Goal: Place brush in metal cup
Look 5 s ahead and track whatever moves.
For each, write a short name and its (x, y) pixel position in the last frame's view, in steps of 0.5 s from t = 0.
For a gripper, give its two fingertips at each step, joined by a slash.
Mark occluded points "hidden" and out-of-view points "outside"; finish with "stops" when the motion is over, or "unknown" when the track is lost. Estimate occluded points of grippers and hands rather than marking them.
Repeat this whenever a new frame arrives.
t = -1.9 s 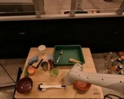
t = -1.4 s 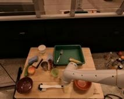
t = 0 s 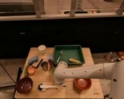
white dish brush: (52, 87) (52, 88) (52, 89) (52, 87) (51, 85) (51, 83) (53, 80) (53, 78) (53, 77) (53, 75) (53, 74)
robot's right gripper: (58, 90)/(56, 85) (58, 88)/(58, 87) (59, 88)/(58, 87) (58, 86)/(58, 85) (57, 84)/(56, 83) (57, 83)/(56, 80) (58, 82)/(56, 77) (59, 79)/(58, 75) (61, 79)/(58, 71) (60, 74)/(59, 72) (61, 71)/(60, 70)

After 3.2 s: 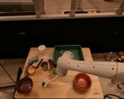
white dish brush: (53, 79) (53, 78) (53, 76) (53, 75) (52, 73) (52, 71) (52, 70) (50, 68) (46, 67) (43, 66) (41, 65)
robot's right gripper: (60, 81)/(57, 75) (60, 79)/(58, 74) (61, 78)/(58, 71) (60, 73)/(60, 72) (61, 71)/(61, 69) (61, 69)/(60, 67) (60, 67)/(60, 66) (56, 66)/(55, 65) (52, 64)/(52, 63) (50, 63)/(49, 62) (48, 61)/(47, 60)

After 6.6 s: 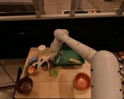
white dish brush: (44, 61) (51, 61) (58, 61) (60, 61) (62, 60) stops
robot's right gripper: (52, 61)/(48, 56) (54, 63)/(46, 54) (53, 63)/(46, 54) (53, 63)/(46, 54) (53, 63)/(45, 55) stops

